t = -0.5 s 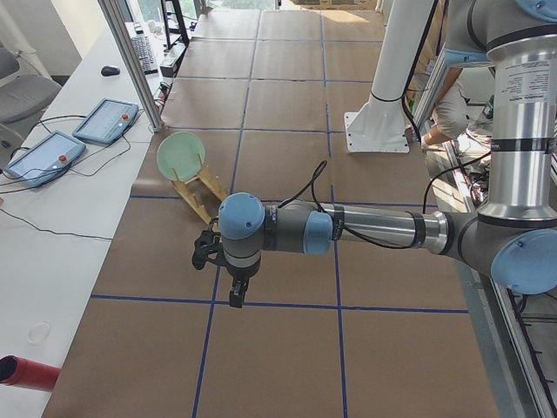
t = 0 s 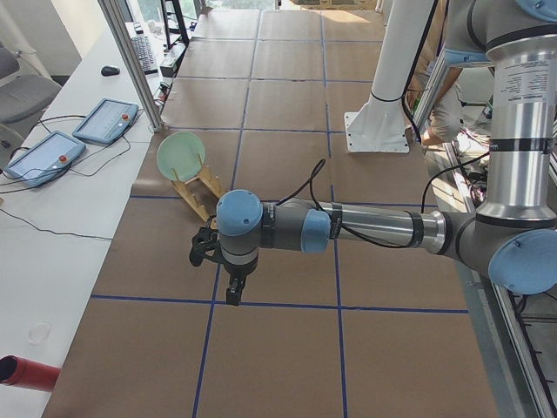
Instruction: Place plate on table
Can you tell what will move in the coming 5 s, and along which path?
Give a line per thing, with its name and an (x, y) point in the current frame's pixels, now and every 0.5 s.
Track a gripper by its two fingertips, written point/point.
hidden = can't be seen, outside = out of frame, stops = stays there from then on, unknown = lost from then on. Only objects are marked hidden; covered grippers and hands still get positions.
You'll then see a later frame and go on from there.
pale green plate: (181, 157) (181, 157) (181, 157) (181, 157) (181, 157) (181, 157) (181, 157) (178, 152) (175, 146) (183, 136) (201, 124)
black robot gripper: (231, 305)/(234, 300) (217, 263)/(219, 258) (202, 222)/(205, 217) (188, 180)/(190, 175) (186, 162)/(188, 157) (185, 157)/(189, 151) (183, 153)/(187, 149) (181, 146)/(184, 143) (178, 137)/(181, 134) (183, 124)/(186, 120) (195, 107)/(198, 103)

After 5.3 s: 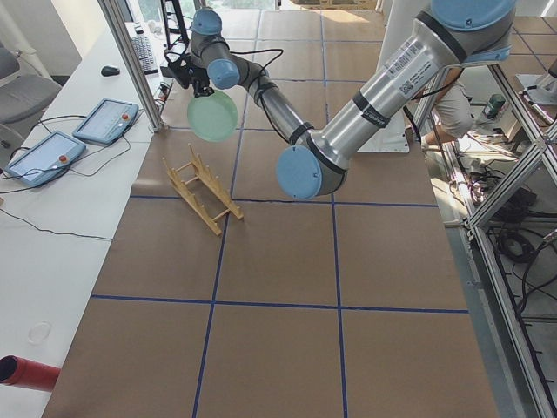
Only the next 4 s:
pale green plate: (212, 116) (251, 144) (268, 157) (272, 161) stops
black robot gripper: (203, 96)/(205, 92) (239, 129)/(242, 127) (257, 145)/(260, 141) (263, 145)/(266, 140) (245, 152)/(248, 147) (206, 175)/(209, 170) (212, 235)/(215, 229) (219, 295)/(222, 289) (221, 315)/(225, 309)

